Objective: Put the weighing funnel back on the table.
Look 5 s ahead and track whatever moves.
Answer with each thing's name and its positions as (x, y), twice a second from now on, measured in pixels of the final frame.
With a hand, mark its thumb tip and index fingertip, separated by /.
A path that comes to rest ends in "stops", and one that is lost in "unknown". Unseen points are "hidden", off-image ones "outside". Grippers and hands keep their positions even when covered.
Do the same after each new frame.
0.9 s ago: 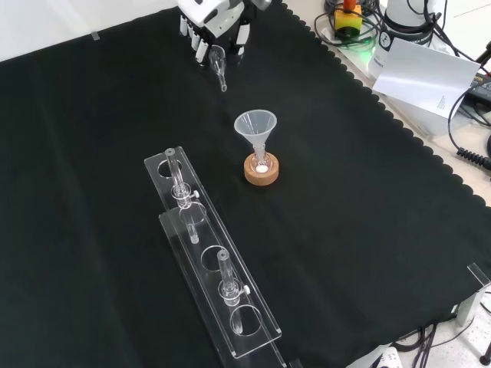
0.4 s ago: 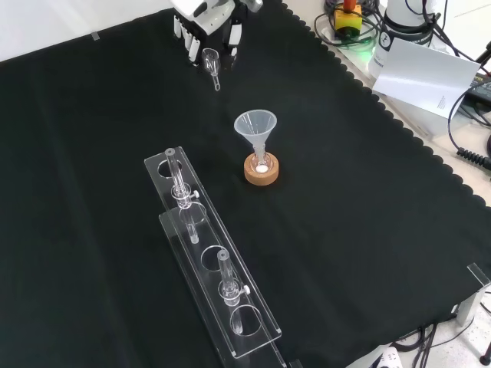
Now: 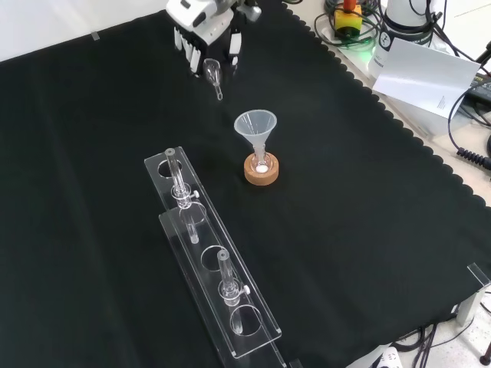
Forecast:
small glass weighing funnel: (214, 76) (206, 93) (205, 103) (206, 113) (206, 120) (204, 125) (205, 128) (203, 130) (201, 131) stops
five-fingered robot hand: (230, 75)/(199, 78) (222, 91)/(192, 94) (219, 102)/(191, 104) (219, 113)/(192, 115) (219, 119)/(193, 121) (217, 124)/(190, 127) (217, 127)/(191, 131) (216, 129)/(188, 134) (215, 129)/(181, 135) (213, 120)/(171, 123) (212, 110)/(164, 111)

